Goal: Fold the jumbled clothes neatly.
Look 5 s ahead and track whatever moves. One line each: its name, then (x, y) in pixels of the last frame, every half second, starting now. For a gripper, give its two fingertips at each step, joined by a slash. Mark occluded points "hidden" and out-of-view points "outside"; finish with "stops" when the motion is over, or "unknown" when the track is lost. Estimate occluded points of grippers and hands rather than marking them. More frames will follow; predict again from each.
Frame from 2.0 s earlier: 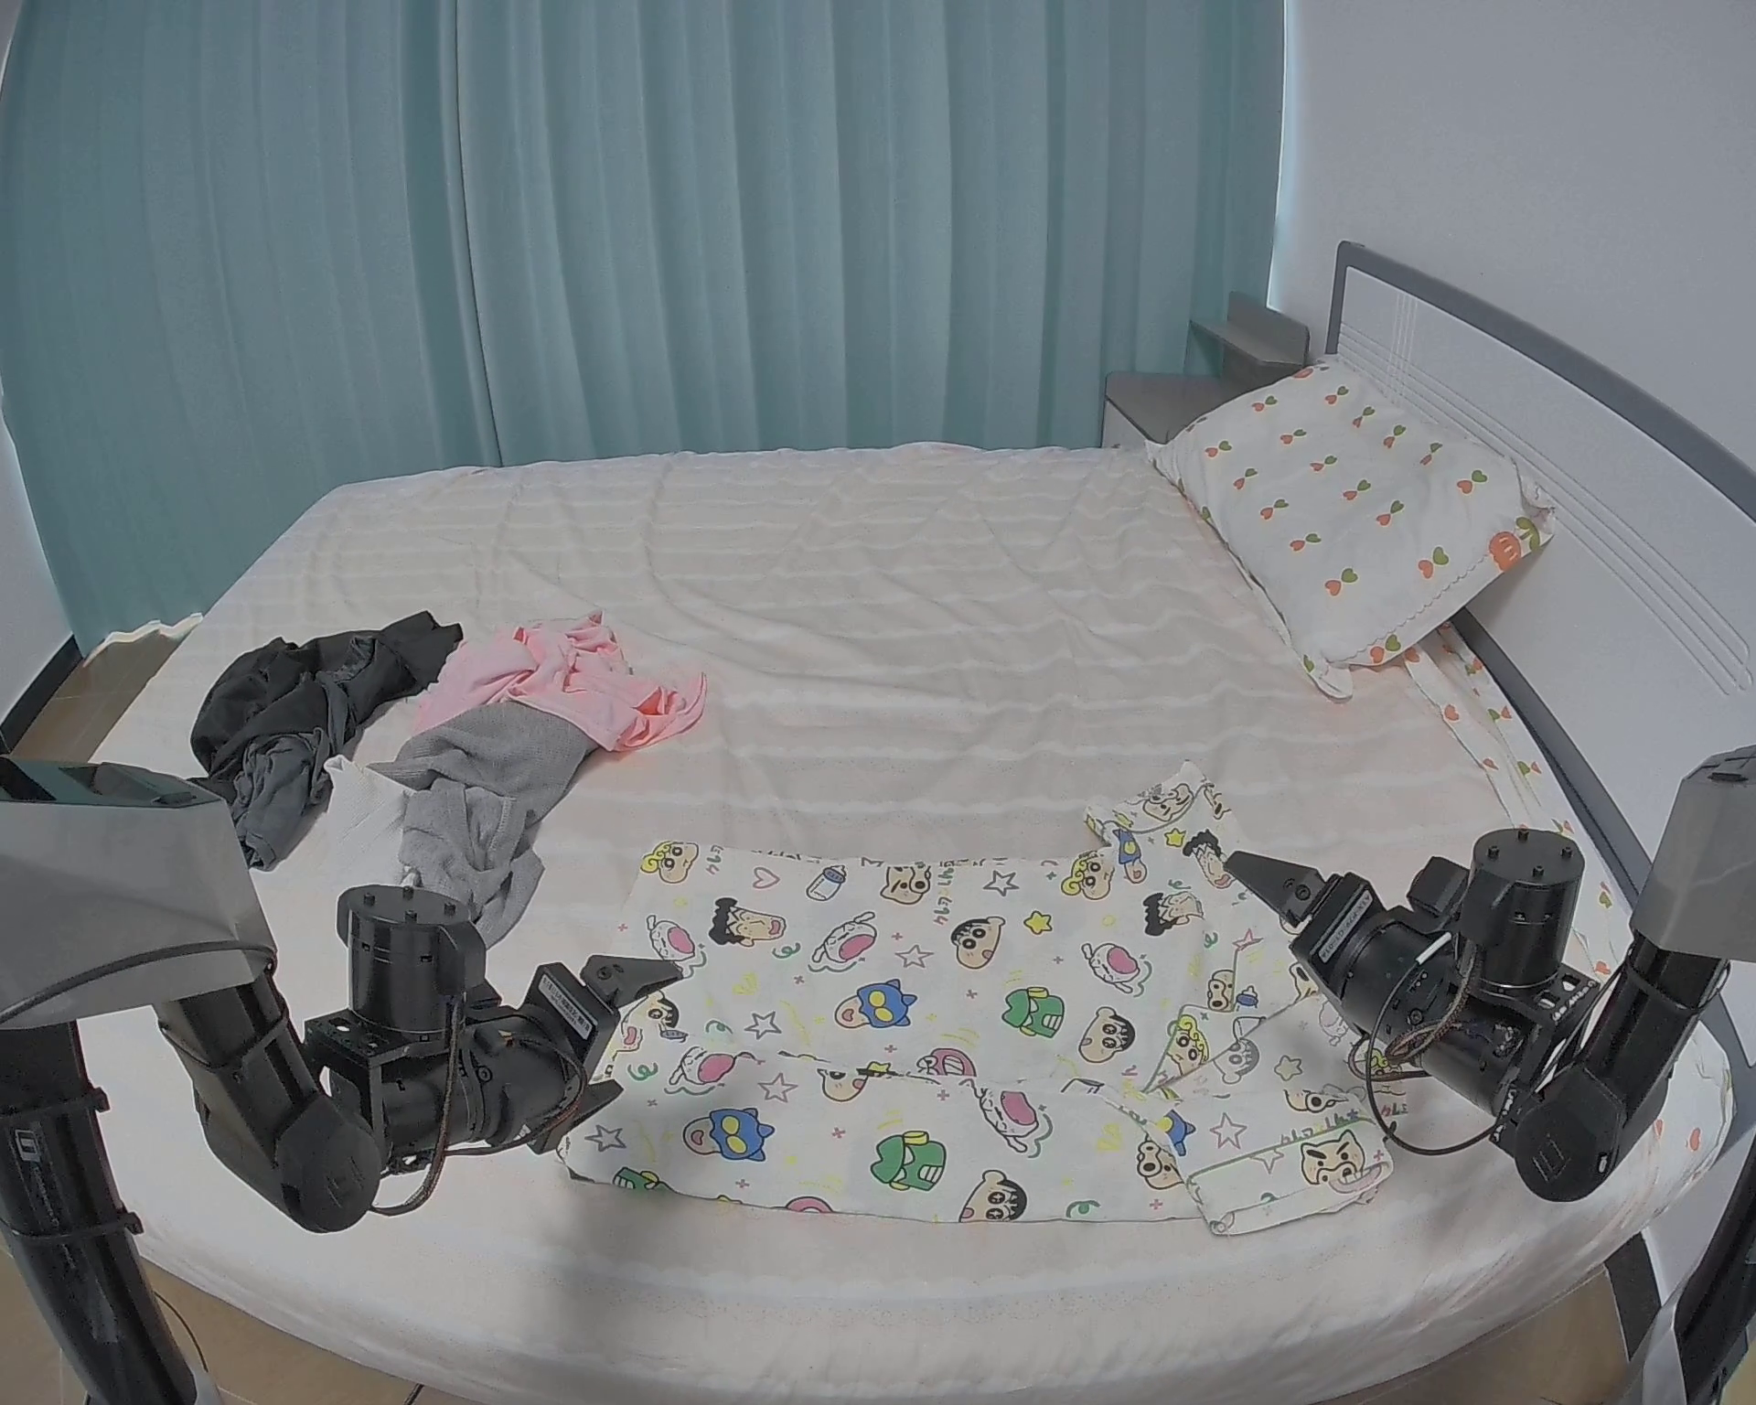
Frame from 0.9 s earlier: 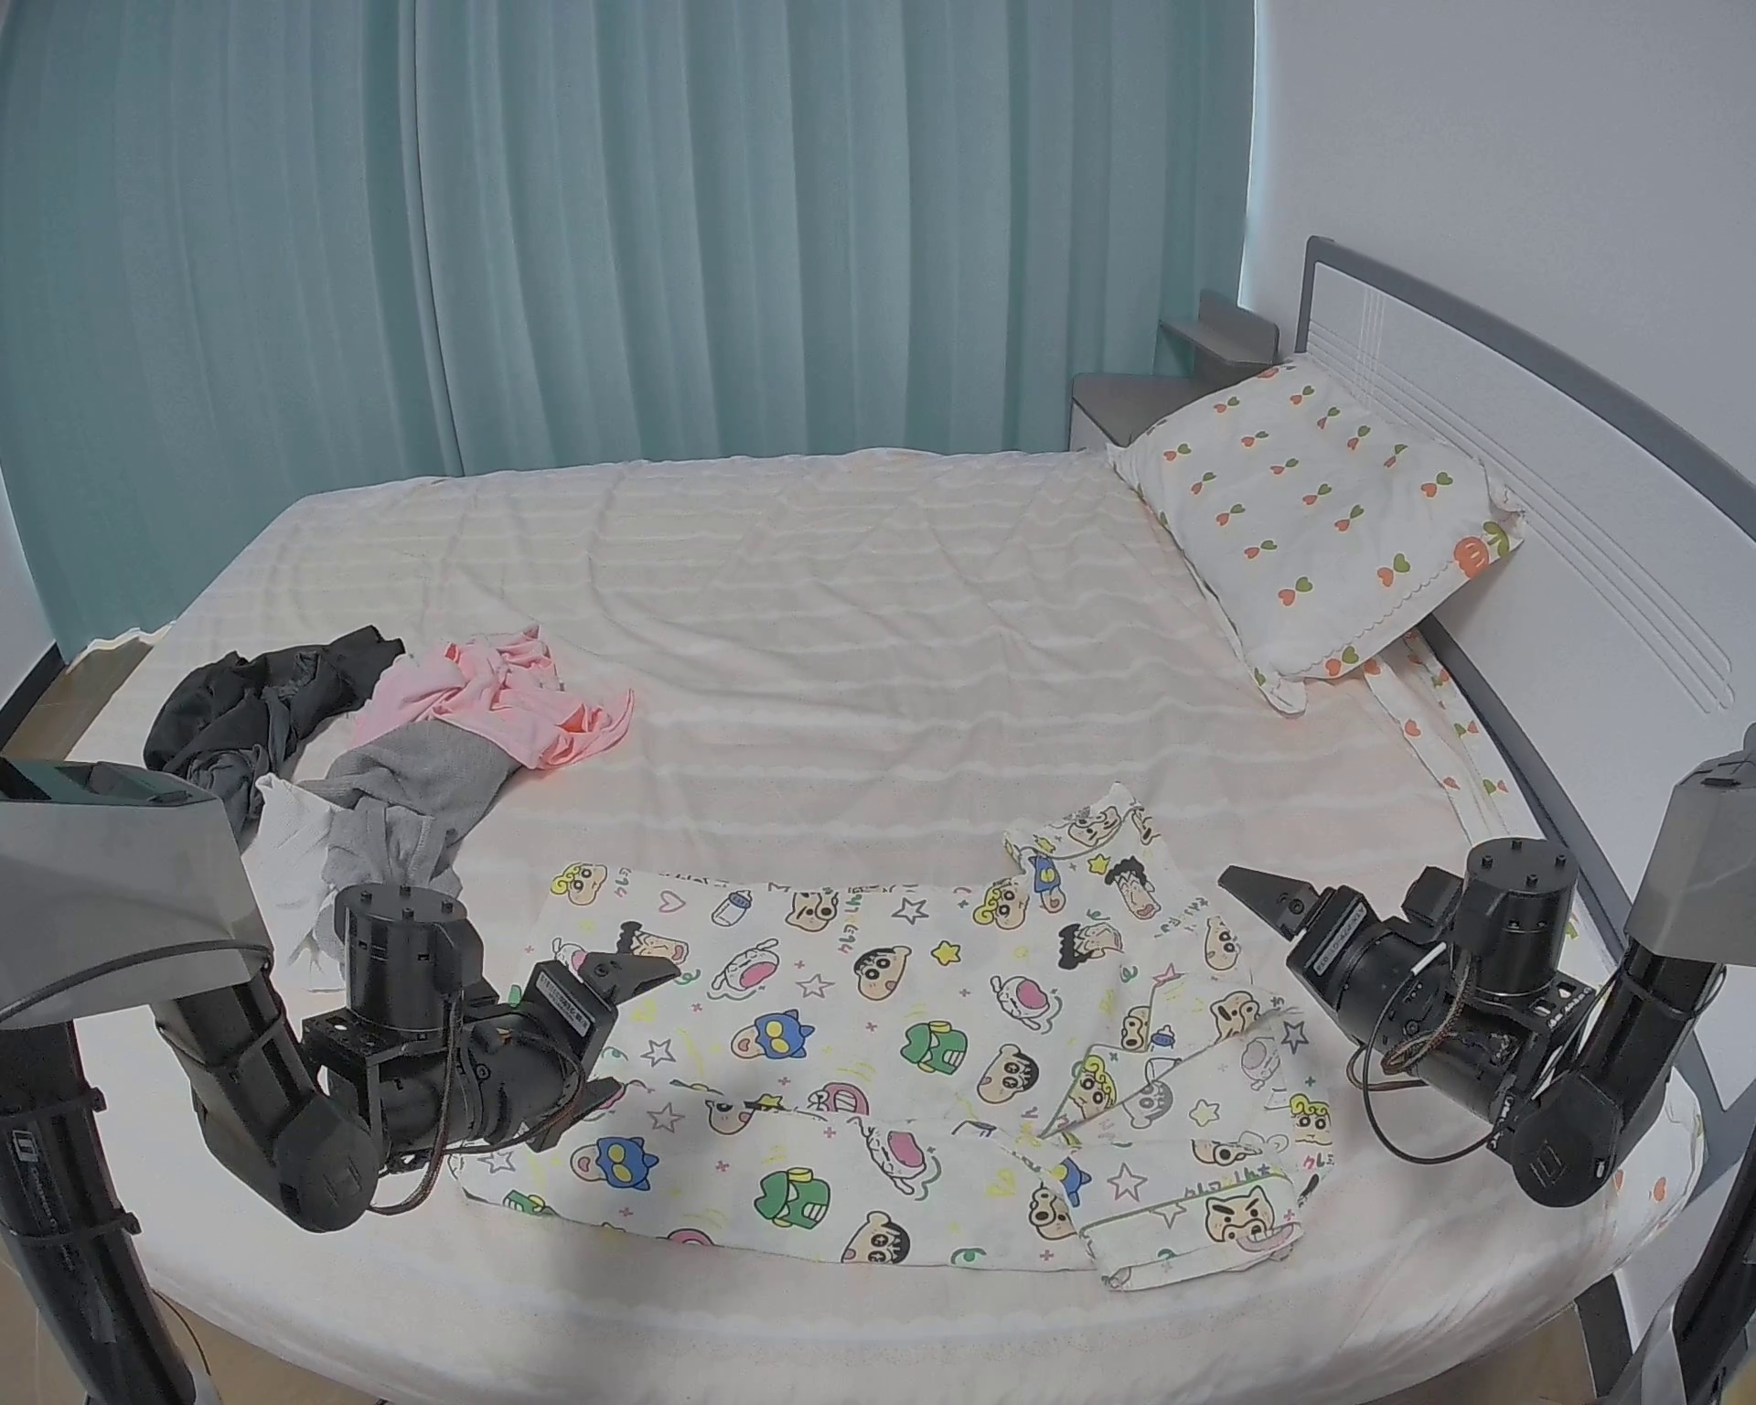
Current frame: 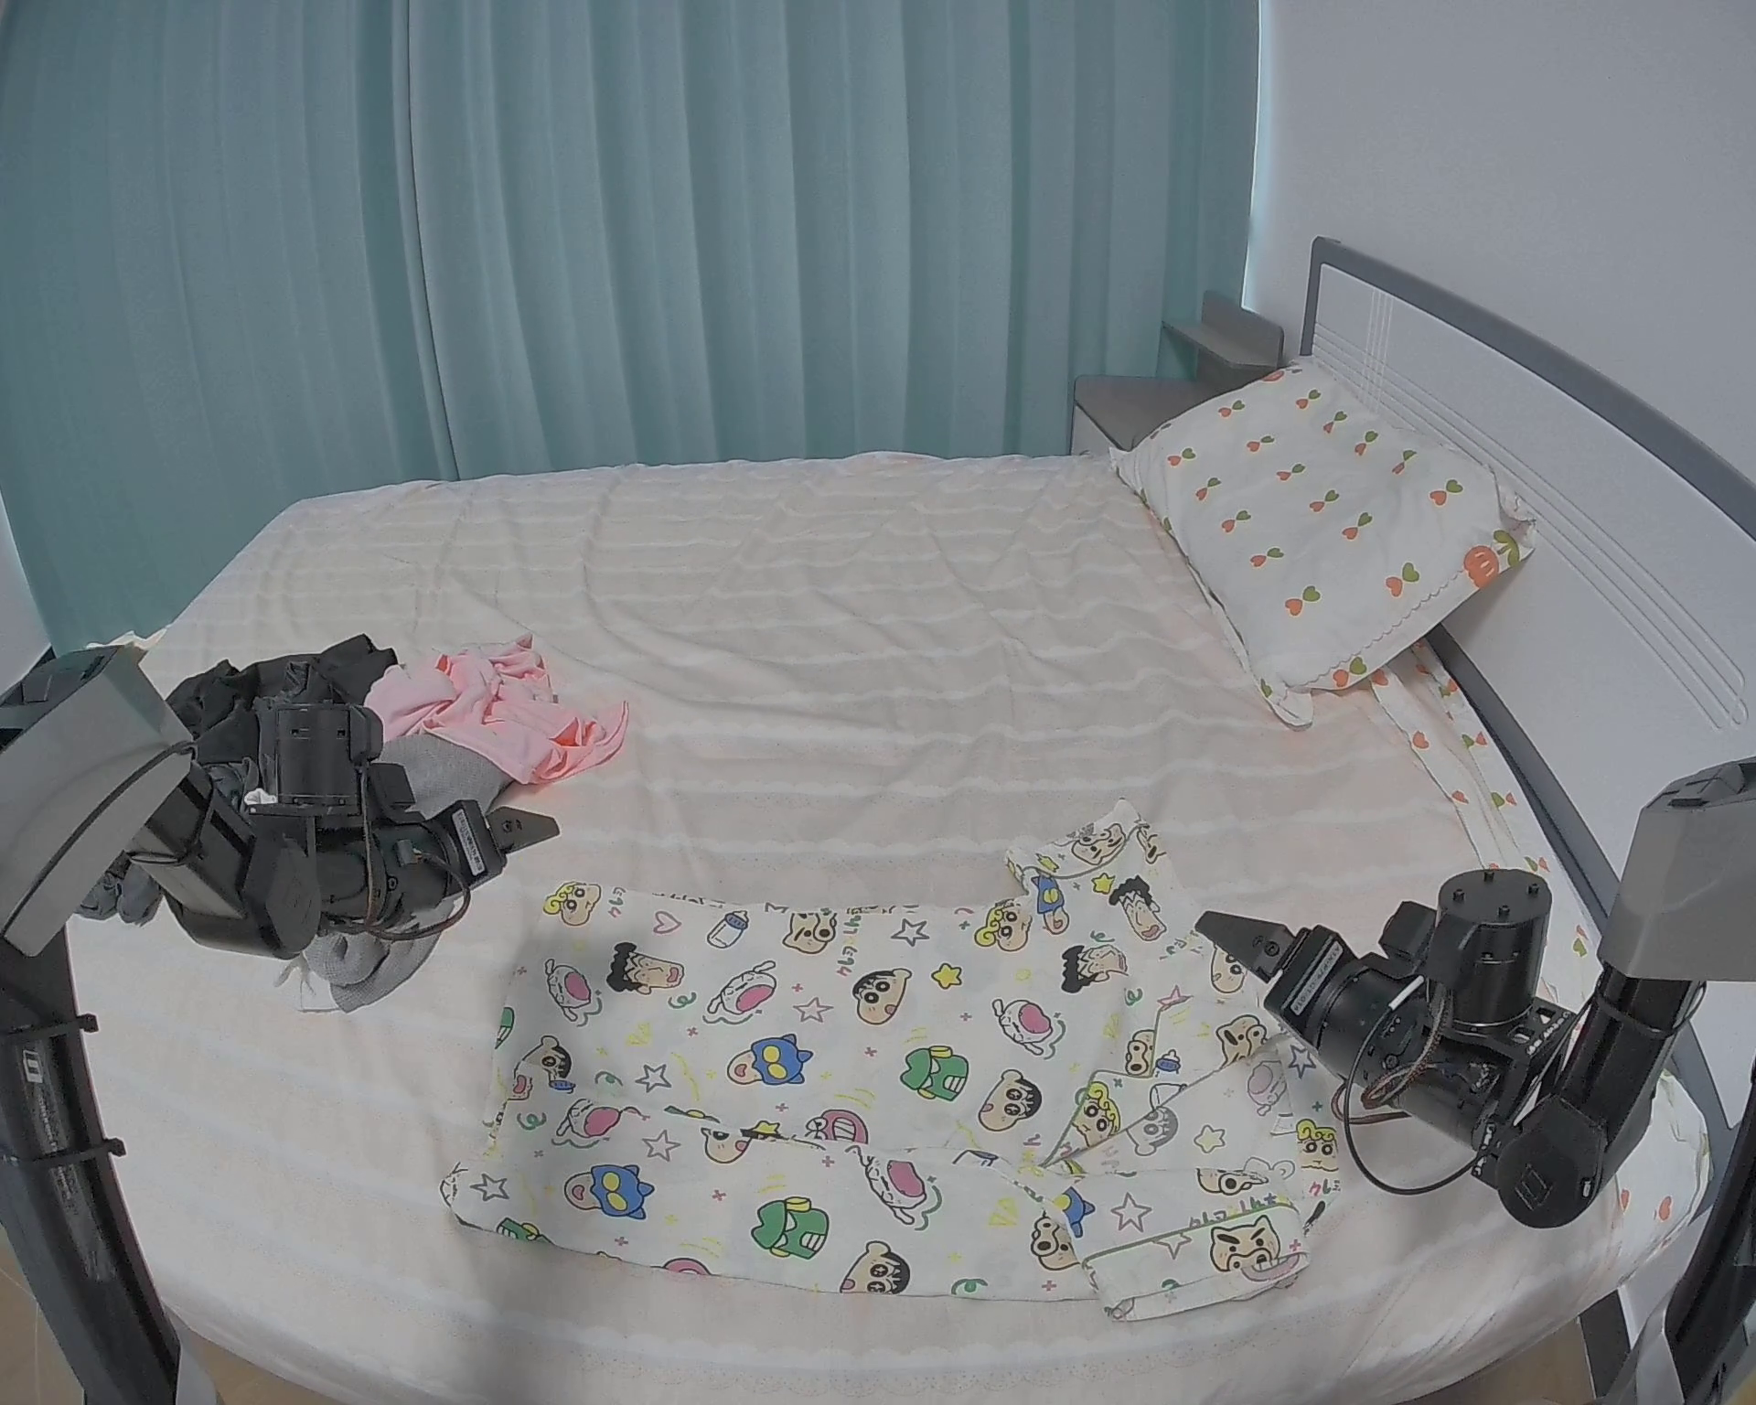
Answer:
robot's left gripper: (463, 886)/(550, 842) (504, 931)/(584, 891) (533, 950)/(613, 914) (577, 948)/(610, 934) (563, 926)/(567, 924) (537, 930)/(541, 928) (545, 936)/(549, 934) (552, 937)/(556, 935) (543, 914)/(547, 913) (538, 895)/(542, 893) (535, 889)/(540, 888)
robot's right gripper: (1204, 928)/(1275, 998) (1188, 961)/(1262, 1022) (1182, 976)/(1257, 1035) (1176, 977)/(1259, 1029) (1176, 856)/(1259, 907) (1142, 878)/(1224, 914) (1097, 890)/(1176, 925) (1120, 902)/(1139, 911) (1167, 868)/(1170, 870) (1181, 860)/(1184, 862) (1182, 875)/(1185, 877)

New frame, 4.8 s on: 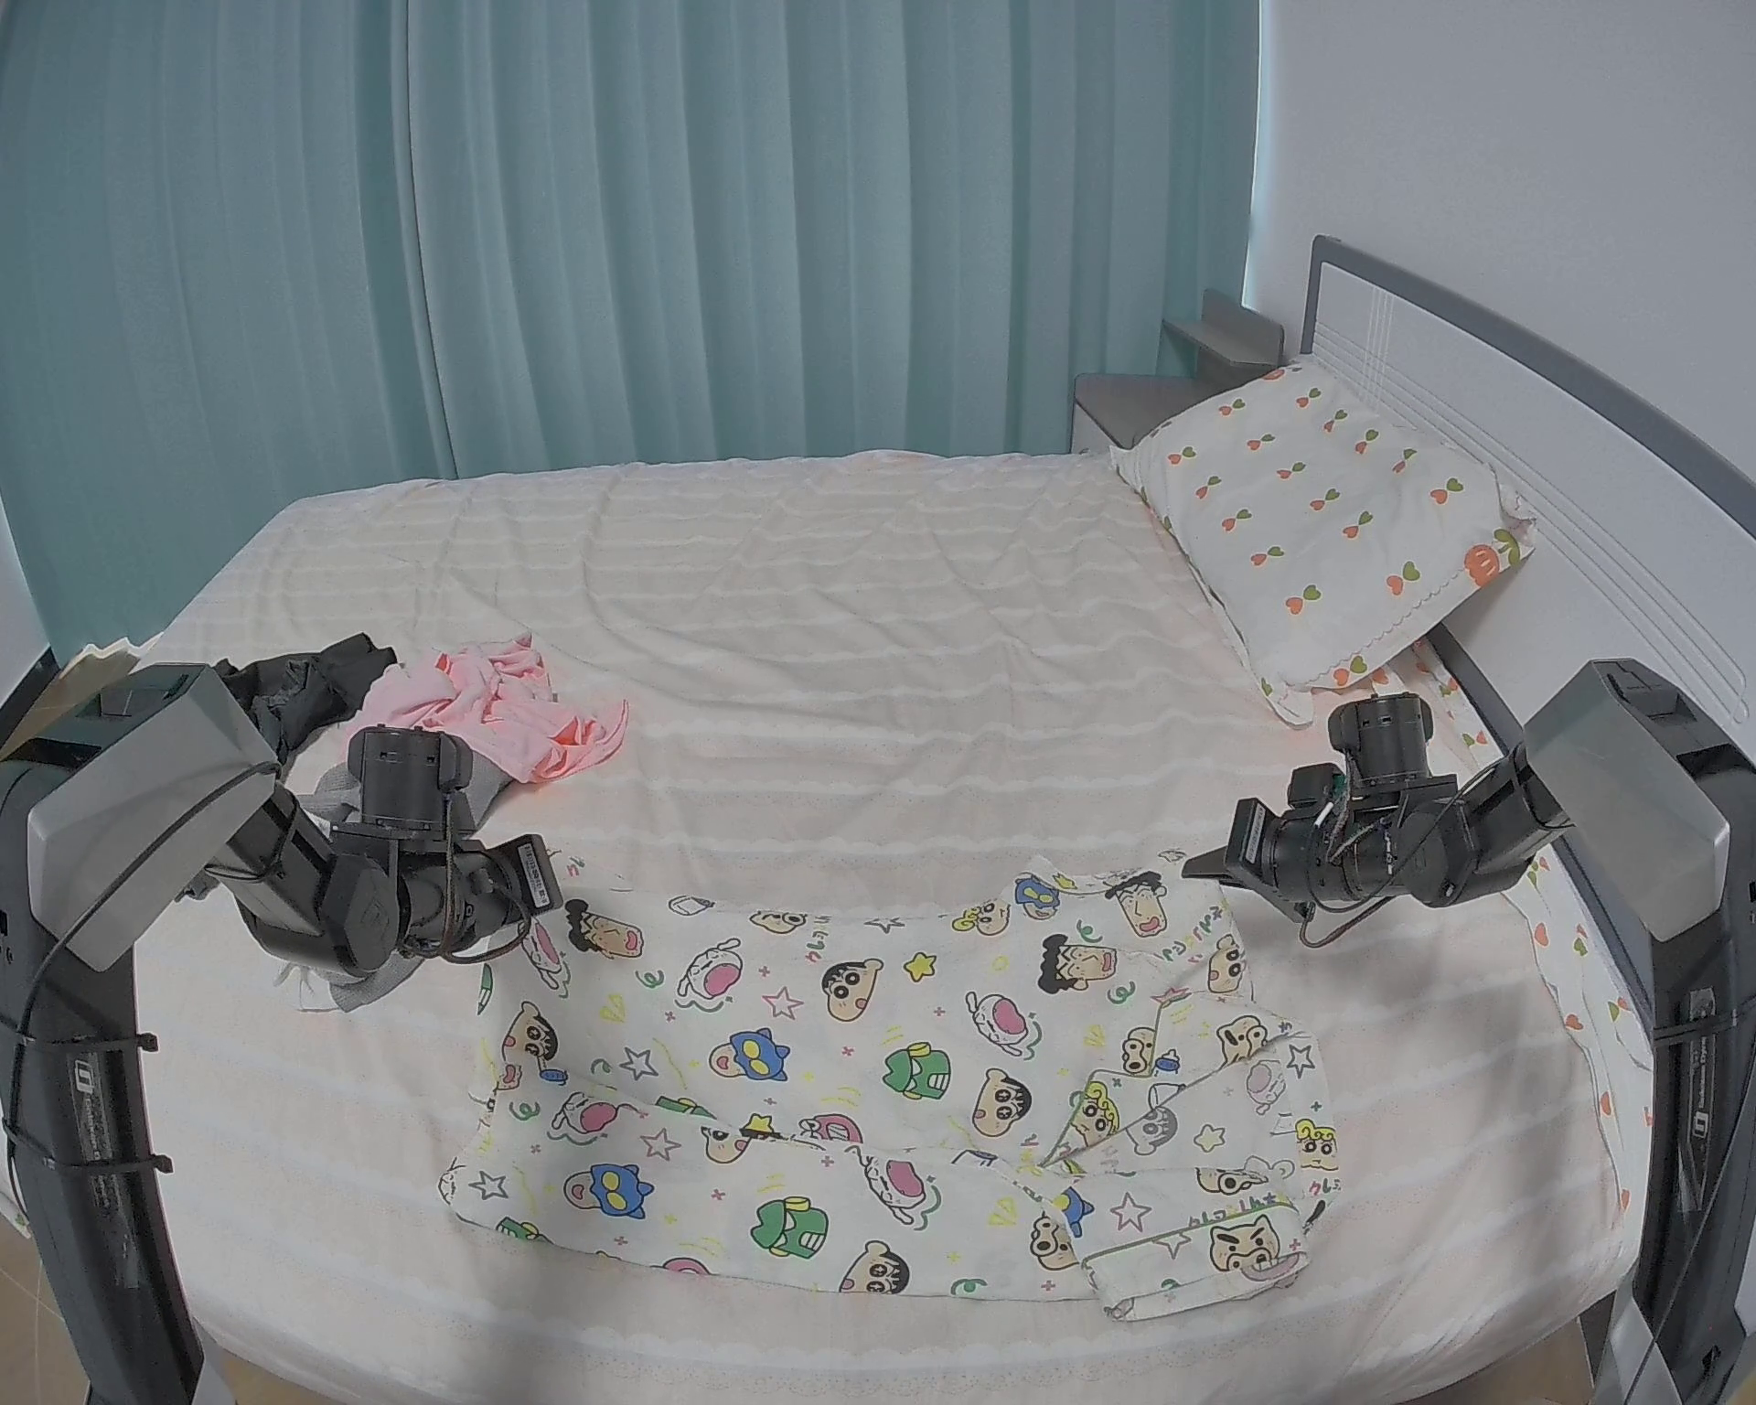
robot's left gripper: (536, 891)/(541, 890) (535, 888)/(539, 886) (535, 891)/(540, 889) (531, 899)/(535, 897) (521, 917)/(526, 916) (521, 918)/(525, 916) (525, 915)/(530, 914) (525, 928)/(529, 926) (519, 931)/(524, 930) stops
robot's right gripper: (1188, 871)/(1191, 873) (1136, 871)/(1190, 906) (1098, 893)/(1143, 918) (1174, 916)/(1178, 918) (1197, 933)/(1201, 935) (1148, 905)/(1221, 941) (1097, 915)/(1173, 944) (1133, 940)/(1136, 942) (1172, 956)/(1176, 957) (1150, 865)/(1223, 902) (1097, 886)/(1173, 920)

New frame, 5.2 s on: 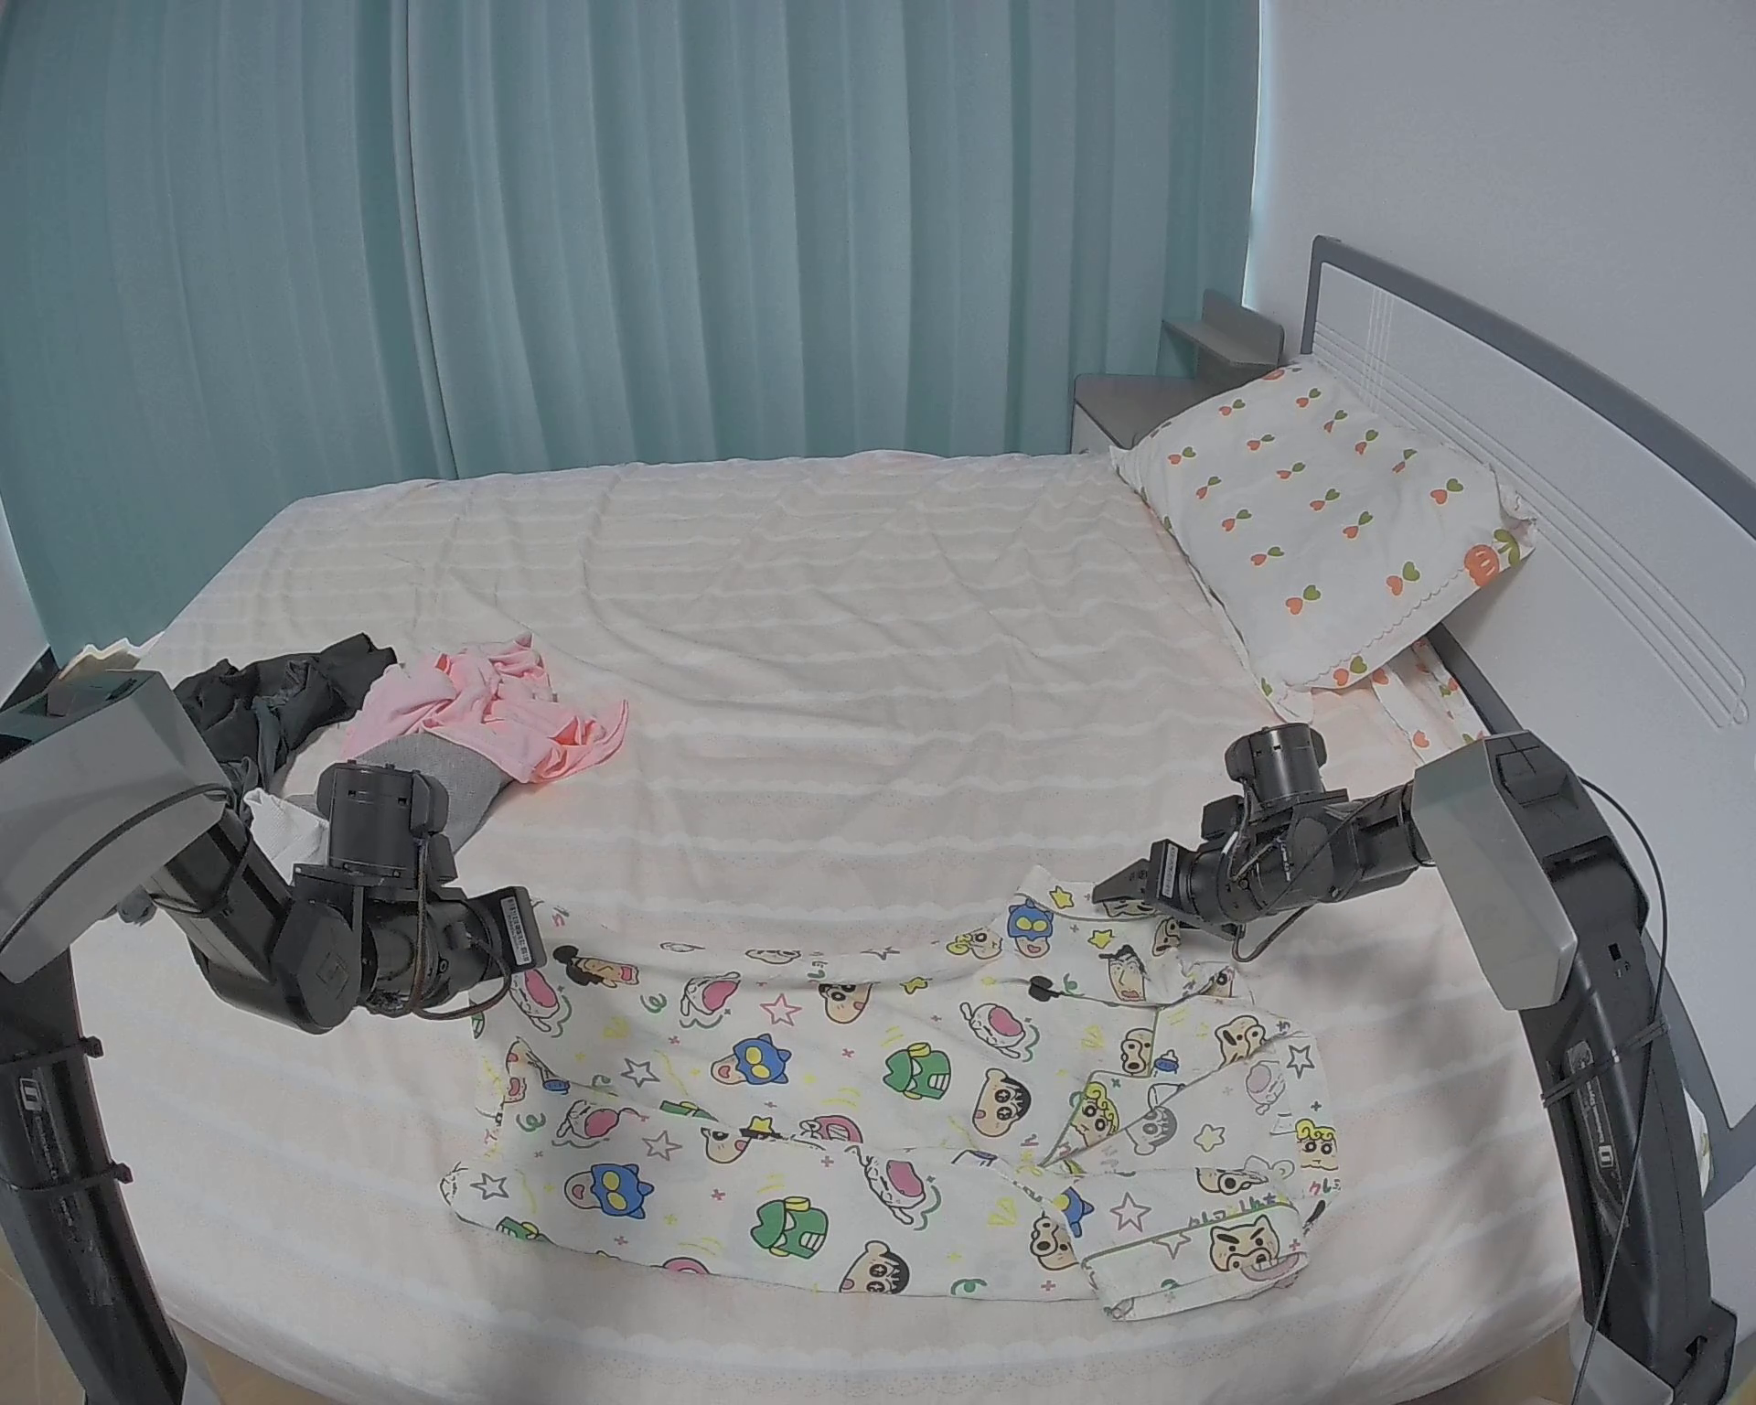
white cartoon-print shirt: (897, 1095) (900, 1077) (903, 1059) (905, 1073) (903, 1115) (902, 1135) (900, 1147) stops
robot's left gripper: (523, 942)/(528, 941) (519, 938)/(524, 937) (517, 915)/(521, 913) (517, 902)/(522, 901) (517, 968)/(522, 968) (533, 1005)/(539, 1004) (540, 1028)/(545, 1027) (488, 1039)/(599, 1021) (460, 991)/(548, 922) (480, 996)/(524, 885) (456, 1015)/(511, 926)
robot's right gripper: (1102, 902)/(1143, 920) (1148, 882)/(1152, 884) (1199, 828)/(1202, 831) (1230, 876)/(1233, 878) (1253, 986)/(1256, 987) (1239, 1082)/(1243, 1082) (1226, 1118)/(1230, 1117) (1194, 1138)/(1276, 1121) (1253, 1054)/(1333, 1080) (1241, 917)/(1285, 991) (1200, 1031)/(1239, 1106)

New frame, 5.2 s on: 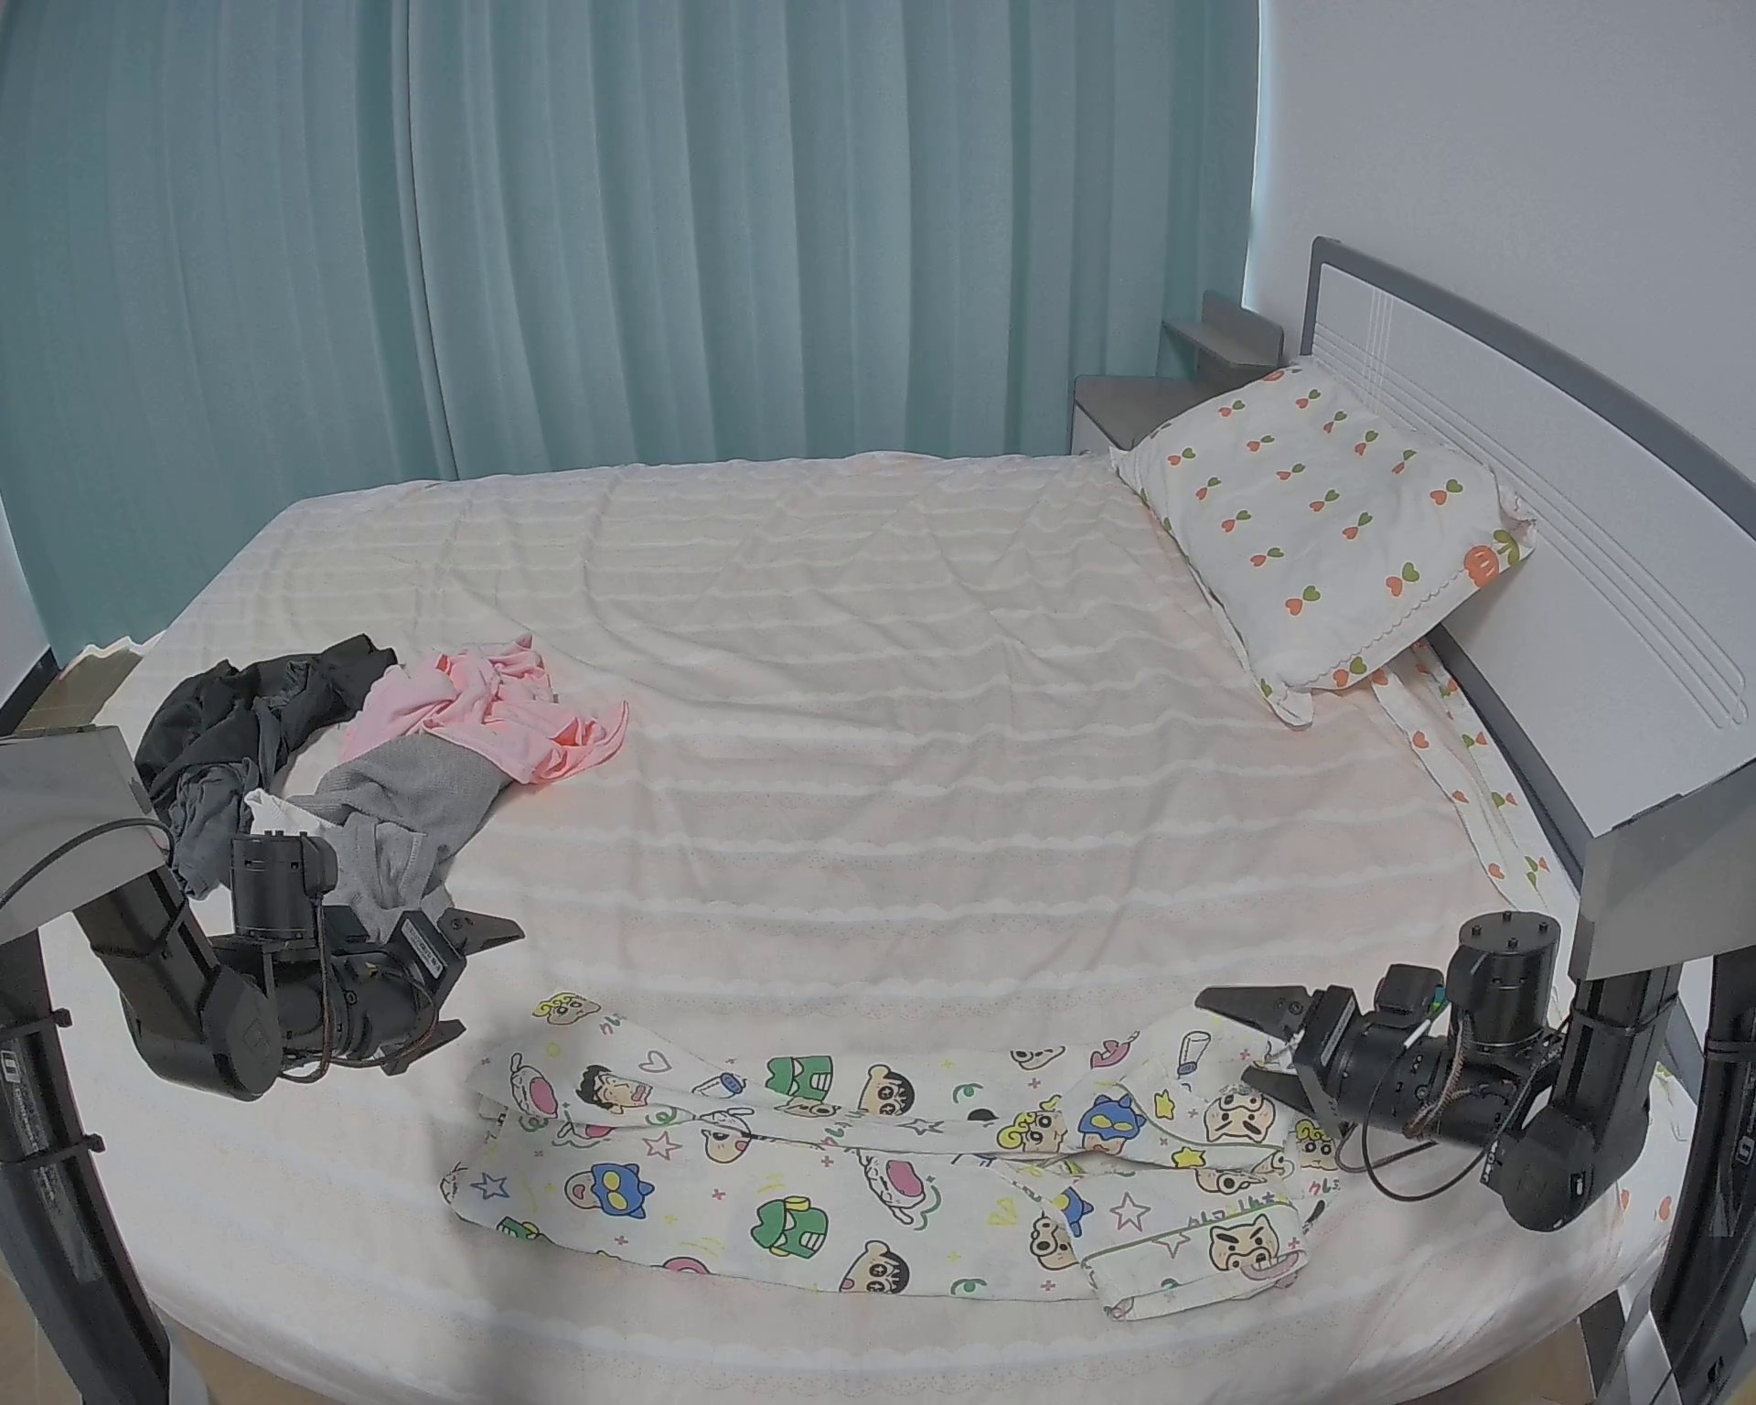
robot's right gripper: (1207, 985)/(1252, 1057) (1230, 1021)/(1298, 1053) (1222, 1076)/(1287, 1100) (1253, 1088)/(1257, 1089) (1244, 1065)/(1247, 1066) (1250, 1014)/(1254, 1014) (1236, 979)/(1239, 979) (1227, 960)/(1231, 960) (1234, 994)/(1238, 994) (1220, 937)/(1306, 959) (1131, 1021)/(1217, 1054)

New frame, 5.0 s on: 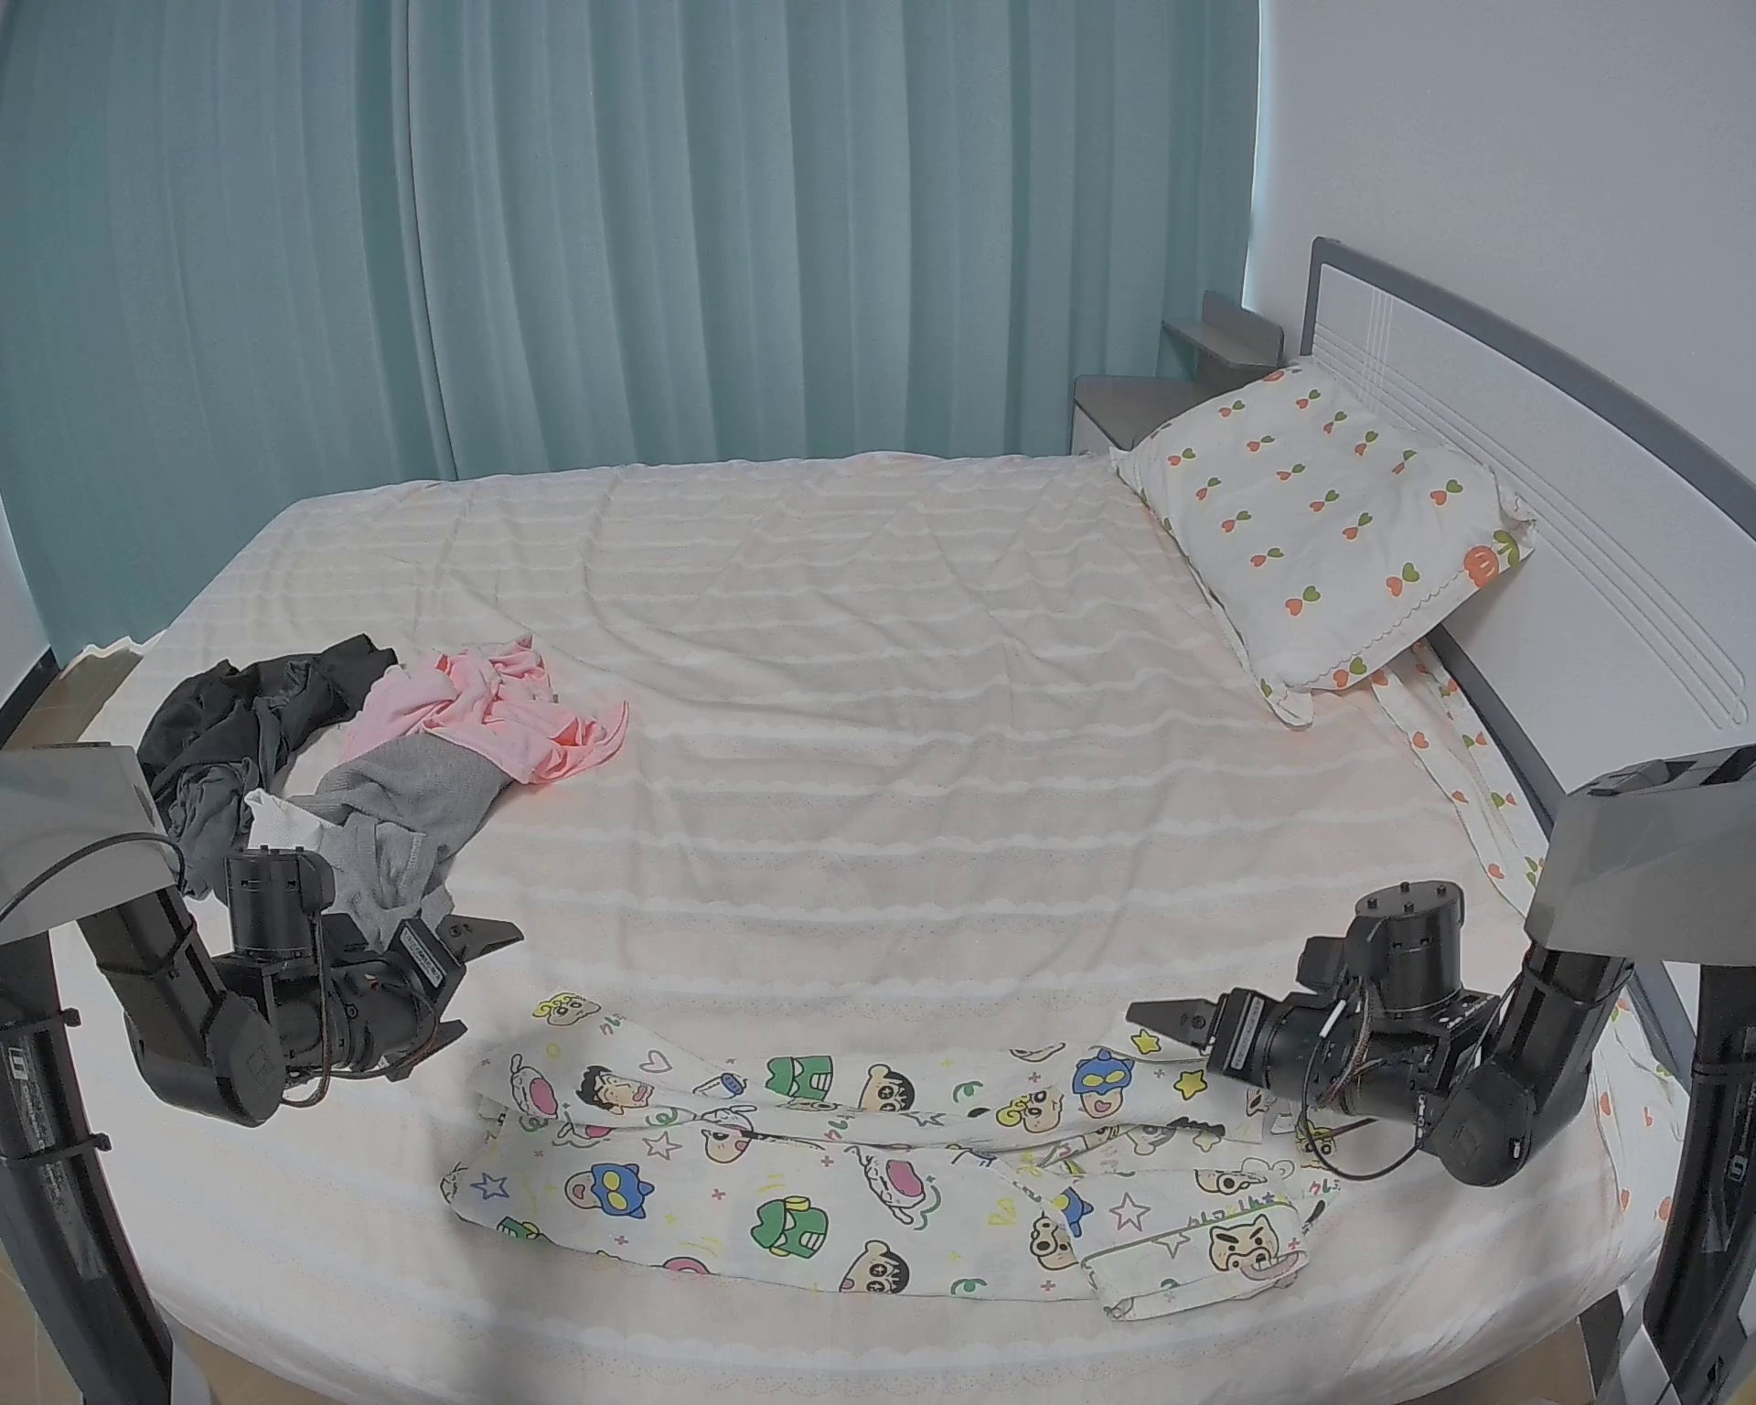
white cartoon-print shirt: (900, 1153) (900, 1153) (900, 1153) (900, 1153) (897, 1100) (886, 1065) (958, 1068) (997, 1071) (1021, 1073) stops
robot's left gripper: (461, 1024)/(514, 936) (465, 1035)/(517, 948) (476, 1073)/(500, 979) (466, 1065)/(488, 969) (468, 1059)/(491, 964) (468, 1040)/(483, 933) (467, 1039)/(481, 933) (479, 1030)/(528, 938) (543, 1003)/(644, 975) (606, 1008)/(709, 991) (654, 1002)/(658, 1002)
robot's right gripper: (1131, 1021)/(1217, 1054) (1124, 1001)/(1198, 1041) (1199, 957)/(1227, 1050) (1214, 928)/(1237, 1025) (1206, 940)/(1234, 1031) stops

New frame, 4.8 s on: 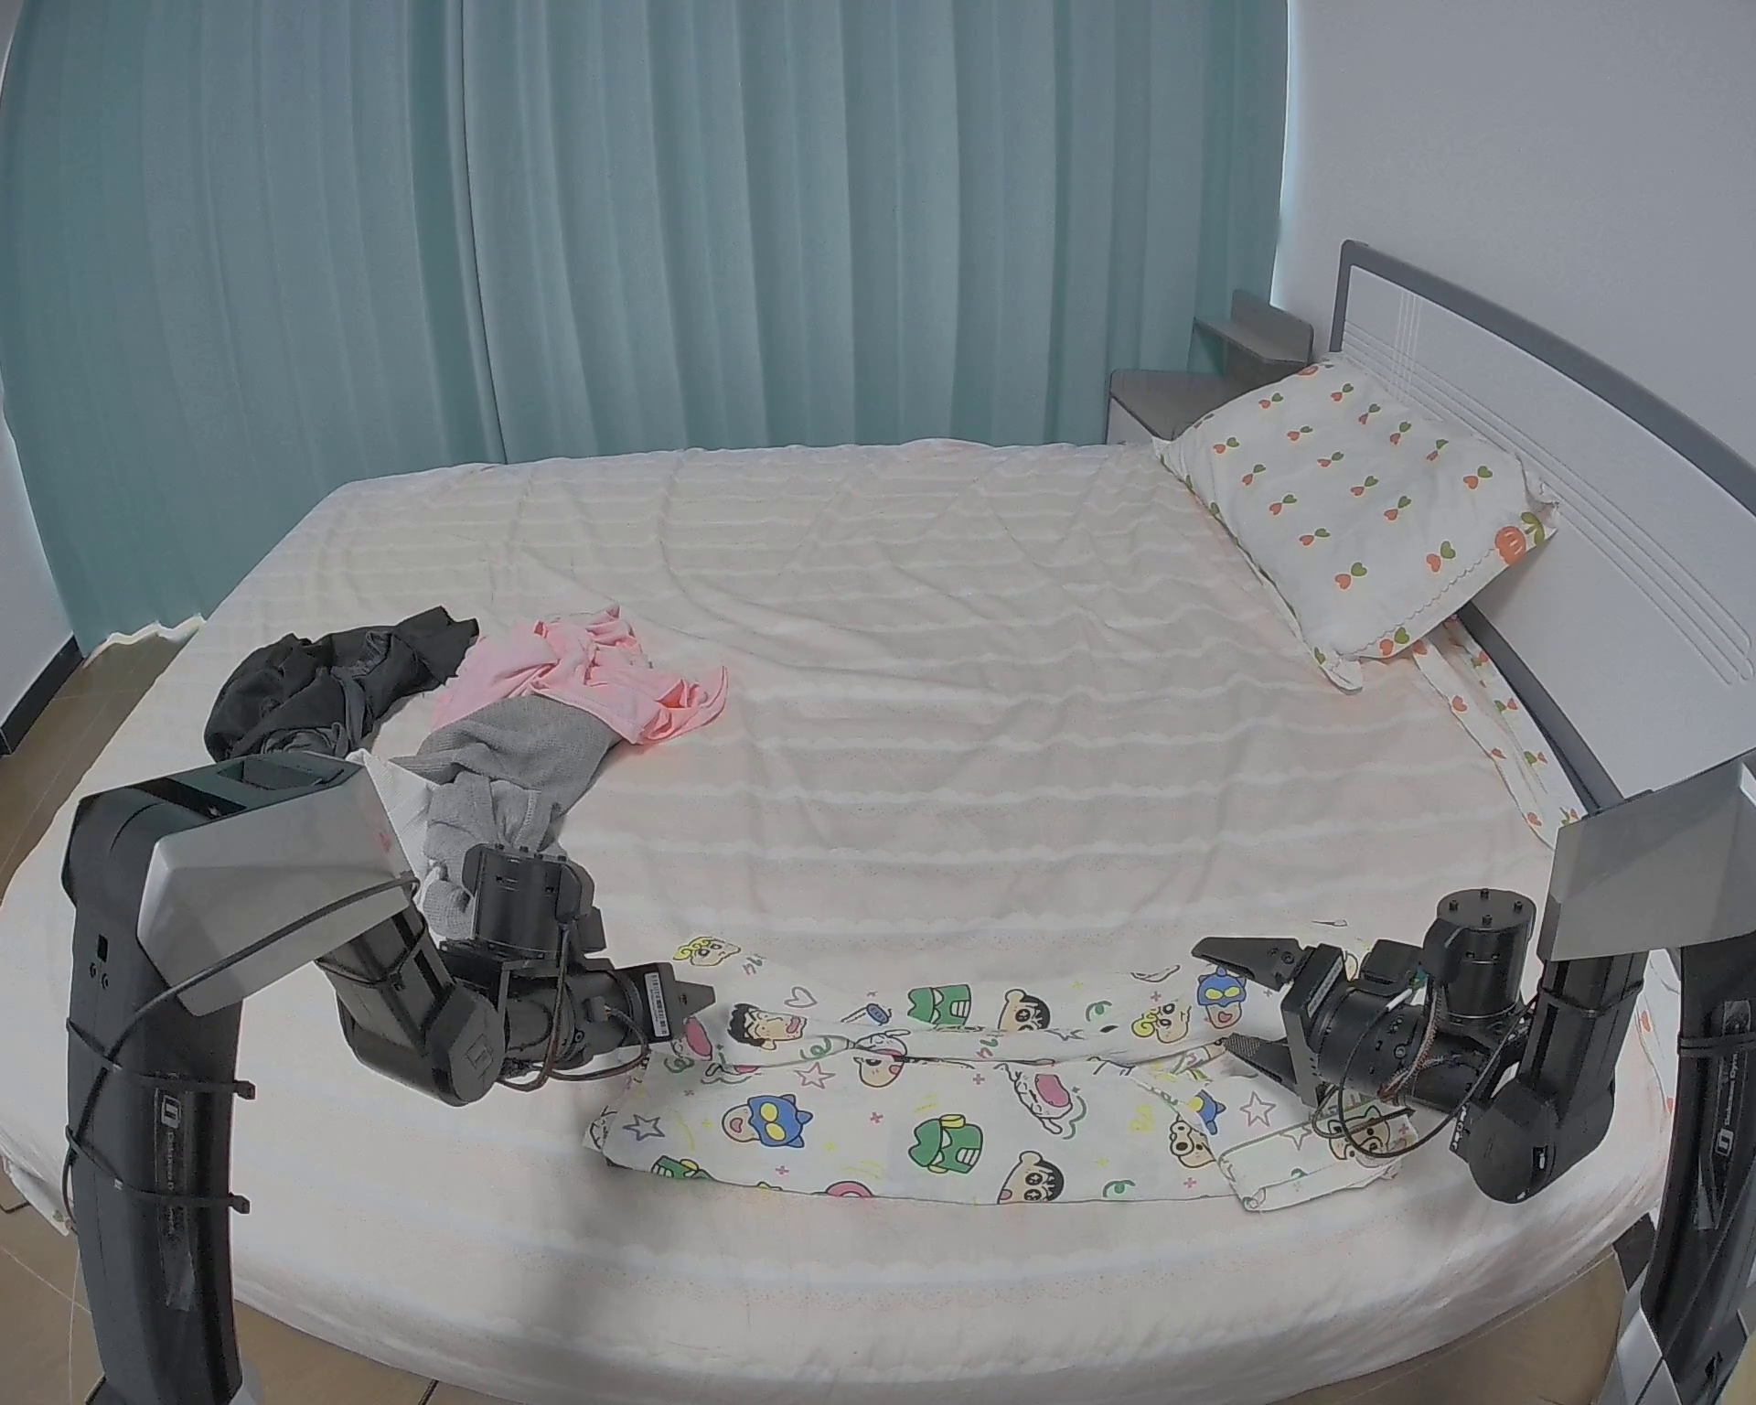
robot's left gripper: (645, 1005)/(687, 998) (645, 966)/(649, 965) (655, 907)/(660, 906) (649, 924)/(653, 923) (572, 999)/(674, 977) (566, 997)/(673, 938) (610, 966)/(722, 920) (621, 968)/(727, 942) (630, 954)/(730, 933) (670, 963)/(674, 962) (657, 919)/(661, 918)

